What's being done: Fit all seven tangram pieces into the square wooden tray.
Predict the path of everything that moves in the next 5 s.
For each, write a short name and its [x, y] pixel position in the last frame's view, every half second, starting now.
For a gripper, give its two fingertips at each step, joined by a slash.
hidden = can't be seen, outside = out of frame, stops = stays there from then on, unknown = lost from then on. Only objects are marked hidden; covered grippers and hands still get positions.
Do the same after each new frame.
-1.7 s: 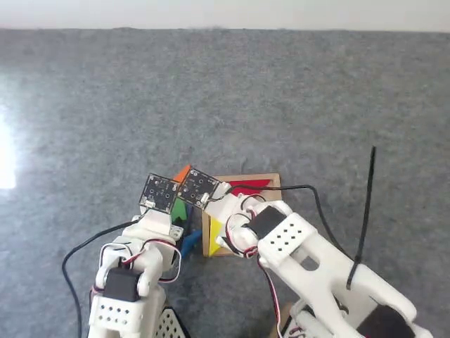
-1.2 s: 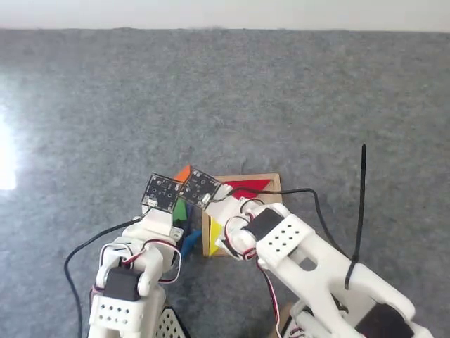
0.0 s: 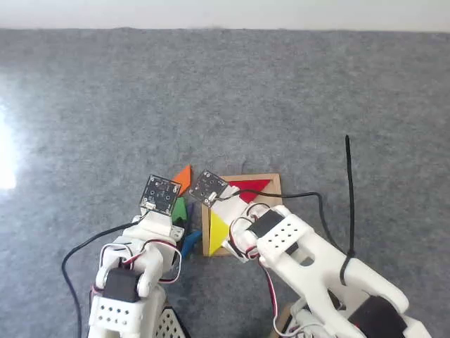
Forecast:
large yellow triangle: [220, 225] [220, 219] [218, 213] [217, 209] stops
orange parallelogram: [179, 182] [179, 182] [179, 182] [179, 182] [179, 182] [179, 182] [179, 182] [179, 182] [179, 182] [171, 183] [157, 168]
green square: [173, 211] [173, 211] [173, 211] [173, 211] [173, 211] [173, 211] [173, 211] [173, 211] [173, 211] [173, 214] [174, 220]
left gripper: [160, 212]/[167, 213] [160, 212]/[167, 213] [160, 212]/[167, 213] [160, 212]/[167, 213] [160, 212]/[167, 213] [160, 213]/[172, 218] [162, 202]/[177, 211] [164, 189]/[183, 199] [167, 175]/[188, 188] [163, 178]/[186, 191] [150, 165]/[167, 172]
right gripper: [228, 233]/[233, 225] [226, 230]/[231, 223] [241, 214]/[246, 209] [314, 201]/[321, 199] [336, 214]/[343, 213] [339, 218]/[345, 217] stops

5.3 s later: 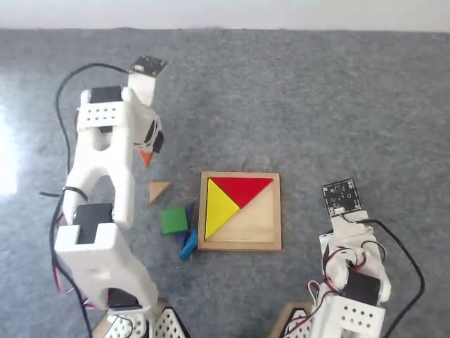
orange parallelogram: [146, 149] [164, 156] [179, 159] stops
left gripper: [140, 146]/[157, 152] [156, 155]/[176, 162] [167, 158]/[201, 163] [169, 155]/[210, 163] [163, 157]/[202, 164] [162, 158]/[201, 164] [167, 161]/[209, 169] [163, 163]/[202, 170] [155, 154]/[199, 158] [162, 154]/[202, 162] [167, 154]/[207, 164]

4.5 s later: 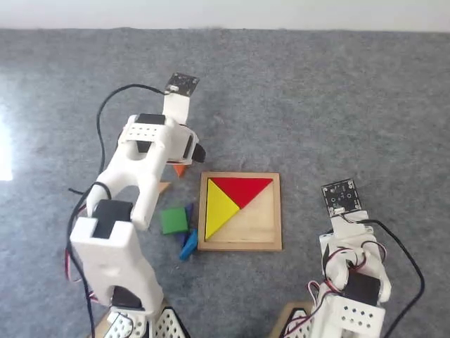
left gripper: [162, 154]/[202, 162] [167, 154]/[207, 164] [172, 154]/[212, 165] [176, 155]/[215, 167] [173, 158]/[210, 167] [167, 160]/[202, 169] [174, 159]/[207, 171] [173, 163]/[200, 172] [169, 159]/[195, 167] [172, 156]/[199, 166] [177, 154]/[205, 167]

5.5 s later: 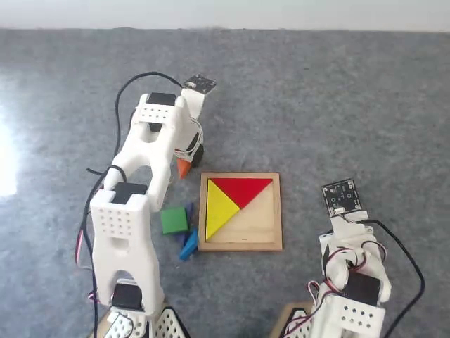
orange parallelogram: [185, 159] [178, 151] [158, 161] [157, 162] [156, 163] [162, 162] [205, 165] [254, 194] [260, 200] [261, 202] [261, 204]
left gripper: [176, 158]/[195, 167] [172, 149]/[187, 156] [154, 149]/[171, 156] [148, 151]/[170, 155] [147, 159]/[166, 163] [155, 158]/[172, 162] [199, 158]/[215, 163] [249, 187]/[265, 193] [254, 195]/[270, 200] [255, 196]/[271, 201] [250, 191]/[269, 196]

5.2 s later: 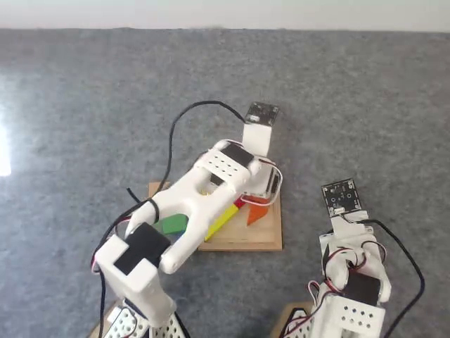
orange parallelogram: [260, 206] [260, 206] [260, 206] [260, 206] hidden hidden hidden [269, 200] stops
left gripper: [246, 188]/[267, 193] [237, 178]/[256, 186] [175, 195]/[190, 204] [208, 209]/[216, 217] [241, 216]/[244, 222] [254, 208]/[258, 213] [224, 198]/[236, 205] [168, 188]/[192, 196] [141, 187]/[167, 196] [142, 183]/[166, 195] [147, 185]/[164, 196]

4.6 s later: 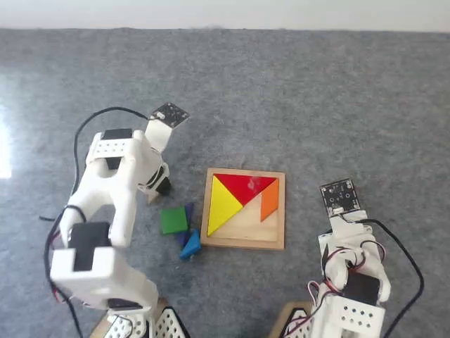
small tan triangle: [156, 189] [155, 189] [189, 192] [223, 195] [245, 202] [256, 210] stops
left gripper: [143, 182]/[166, 195] [148, 185]/[164, 196] [182, 187]/[197, 196] [216, 189]/[231, 197] [239, 195]/[252, 203] [251, 202]/[265, 211] [241, 192]/[259, 204] [209, 180]/[229, 189] [183, 185]/[206, 195] [169, 202]/[195, 214] [158, 215]/[186, 227]

